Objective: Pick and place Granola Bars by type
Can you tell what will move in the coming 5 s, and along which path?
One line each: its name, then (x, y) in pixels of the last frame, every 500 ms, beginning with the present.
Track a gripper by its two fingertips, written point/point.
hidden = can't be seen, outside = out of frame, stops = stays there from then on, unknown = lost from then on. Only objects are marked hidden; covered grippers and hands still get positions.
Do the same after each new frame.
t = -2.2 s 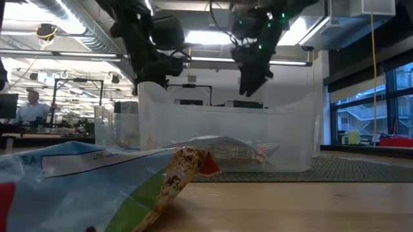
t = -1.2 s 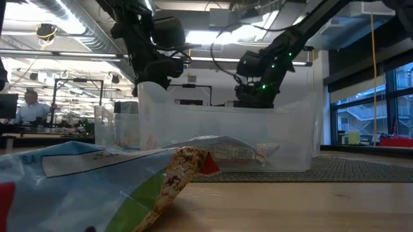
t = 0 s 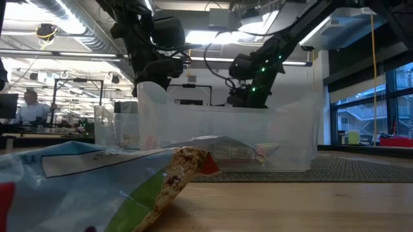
dark blue wrapped granola bar: hidden hidden hidden (237, 109) (240, 98) (264, 101) hidden hidden hidden hidden hidden
robot's left gripper: (162, 118)/(166, 116) (162, 118)/(166, 116) (133, 106)/(139, 103) (97, 92)/(105, 90) (44, 83)/(58, 85) outside/(4, 112) outside outside outside outside outside
robot's right gripper: (236, 134)/(246, 135) (239, 148)/(247, 148) (244, 148)/(245, 148) (241, 117)/(242, 117) (237, 99)/(237, 99) (256, 102)/(256, 102) (280, 139)/(280, 139) (275, 140)/(275, 140) stops

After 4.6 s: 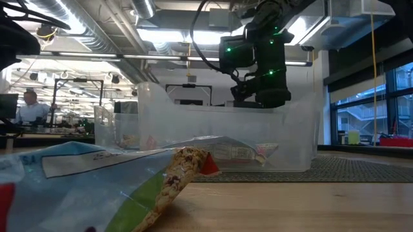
cream wrapped granola bar: hidden hidden hidden hidden hidden hidden hidden (34, 109) (120, 53) (145, 84) (142, 118)
robot's left gripper: outside outside outside outside outside outside outside (24, 112)/(28, 111) (133, 50)/(135, 48) (154, 90)/(156, 89) (152, 116)/(153, 117)
robot's right gripper: (274, 141)/(274, 139) (274, 141)/(274, 139) (272, 141)/(272, 139) (268, 141)/(269, 139) (268, 141)/(269, 139) (268, 141)/(268, 139) (256, 122)/(256, 121) (230, 82)/(230, 85) (227, 70)/(228, 73) (250, 51)/(252, 58) (252, 58)/(253, 64)

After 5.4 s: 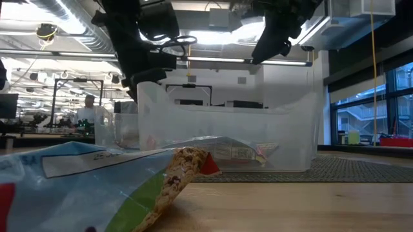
light blue and green granola bar: (81, 190) (81, 190) (81, 190) (81, 190) (81, 190) (81, 190) (81, 190) (118, 192) (149, 196) (170, 138) (188, 65)
robot's left gripper: (154, 117)/(156, 118) (160, 88)/(165, 84) (161, 20)/outside (156, 11)/outside (149, 137)/(213, 107) (81, 122)/(131, 98) (52, 185)/(105, 178) (91, 228)/(166, 221) (136, 226)/(229, 213) outside (149, 60)/(152, 57)
robot's right gripper: (253, 58)/(253, 63) (253, 58)/(253, 64) (253, 59)/(253, 64) (256, 61)/(254, 65) (270, 70)/(266, 73) stops

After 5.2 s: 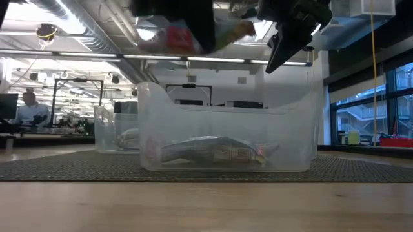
light blue and green granola bar: (196, 36) (214, 84) (217, 107) (217, 147) (210, 147) stops
clear plastic bin: (226, 134) (226, 134) (226, 134) (224, 134) (214, 134) (210, 134) stops
robot's left gripper: (203, 49)/(204, 49) (217, 100)/(218, 100) (216, 108)/(218, 108) (179, 108)/(182, 111) (134, 62)/(132, 66) (56, 48)/(50, 43) outside outside outside outside (15, 71)/(11, 68)
robot's right gripper: (270, 70)/(267, 73) (302, 86)/(299, 88) (302, 86)/(298, 87) (301, 85)/(297, 87) (297, 84)/(294, 86) (290, 82)/(288, 84) (280, 78)/(279, 80) (269, 72)/(269, 75) stops

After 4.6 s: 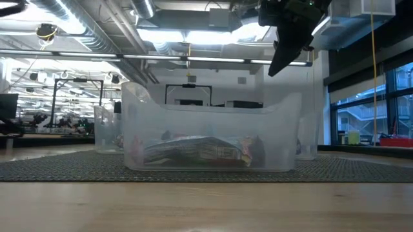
dark blue wrapped granola bar: (276, 146) (276, 146) (276, 146) (276, 146) (276, 146) (276, 146) hidden hidden hidden hidden (288, 146)
red and pale blue granola bar: hidden hidden (214, 66) (215, 79) (219, 108) (225, 131) (225, 131) (225, 131) (225, 131) (225, 131) (218, 131)
robot's left gripper: outside (92, 59)/(91, 56) (227, 45)/(227, 43) (223, 98)/(224, 96) (222, 103)/(224, 100) (220, 103)/(222, 100) (199, 112)/(200, 107) (164, 70)/(167, 62) (44, 96)/(50, 91) (14, 160)/(24, 160) (4, 168)/(14, 171)
robot's right gripper: (270, 73)/(269, 76) (271, 73)/(271, 76) (282, 79)/(281, 82) (300, 84)/(301, 87) (327, 74)/(320, 82) (323, 112)/(318, 113) (311, 120)/(308, 118) (330, 97)/(325, 98) (339, 92)/(329, 94) (371, 158)/(358, 154) outside/(393, 177)

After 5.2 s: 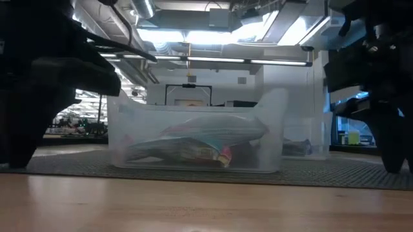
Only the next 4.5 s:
robot's left gripper: (1, 167)/(10, 170) (41, 35)/(46, 30) outside outside outside (105, 26)/(101, 19) (107, 44)/(104, 38) (110, 50)/(107, 45) stops
robot's right gripper: outside/(396, 178) (383, 108)/(367, 114) (327, 21)/(321, 36) (311, 2)/(306, 17) outside/(318, 5) (348, 6)/(334, 20) (358, 4)/(343, 18) (358, 13)/(344, 25) (351, 32)/(338, 42) (352, 40)/(339, 49)

